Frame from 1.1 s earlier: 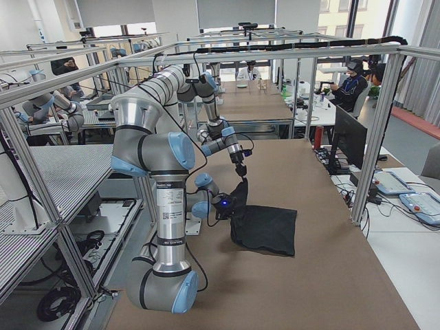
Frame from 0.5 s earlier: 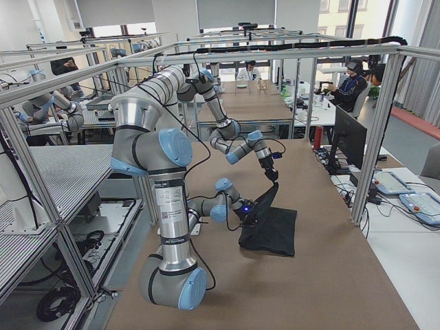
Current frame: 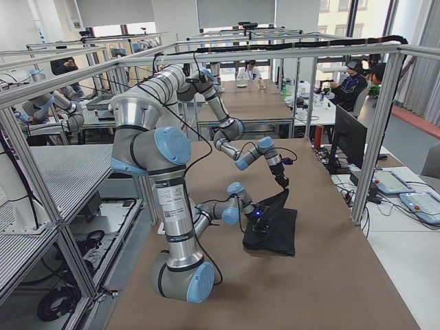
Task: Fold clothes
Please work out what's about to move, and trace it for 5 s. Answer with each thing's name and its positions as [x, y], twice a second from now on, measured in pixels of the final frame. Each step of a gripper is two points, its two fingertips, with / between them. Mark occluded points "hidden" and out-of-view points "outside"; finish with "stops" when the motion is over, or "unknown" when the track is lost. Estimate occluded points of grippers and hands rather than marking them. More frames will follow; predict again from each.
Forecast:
left gripper: [263, 232]/[265, 231] [264, 230]/[267, 228] [264, 227]/[268, 226] [260, 227]/[264, 226] [262, 230]/[266, 229] [270, 233]/[273, 232] [311, 243]/[313, 241] [314, 243]/[317, 242] [317, 243]/[320, 242] [315, 253]/[319, 252] [314, 264]/[317, 262]
right gripper: [285, 189]/[287, 188] [291, 192]/[293, 190] [297, 195]/[300, 193] [299, 196]/[302, 194] [299, 196]/[302, 194] [298, 196]/[301, 194] [294, 198]/[297, 196] [287, 202]/[291, 201] [281, 206]/[284, 205] [289, 201]/[292, 199] [297, 195]/[300, 193]

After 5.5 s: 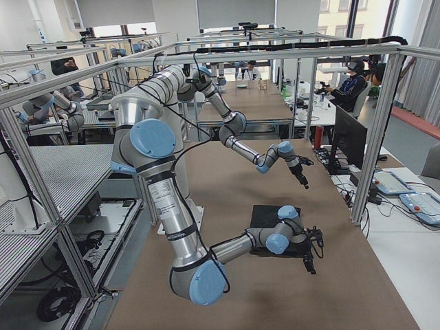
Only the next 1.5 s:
right gripper: [306, 189]/[309, 187] [295, 165]/[298, 164] [285, 142]/[287, 140] [276, 122]/[278, 121]

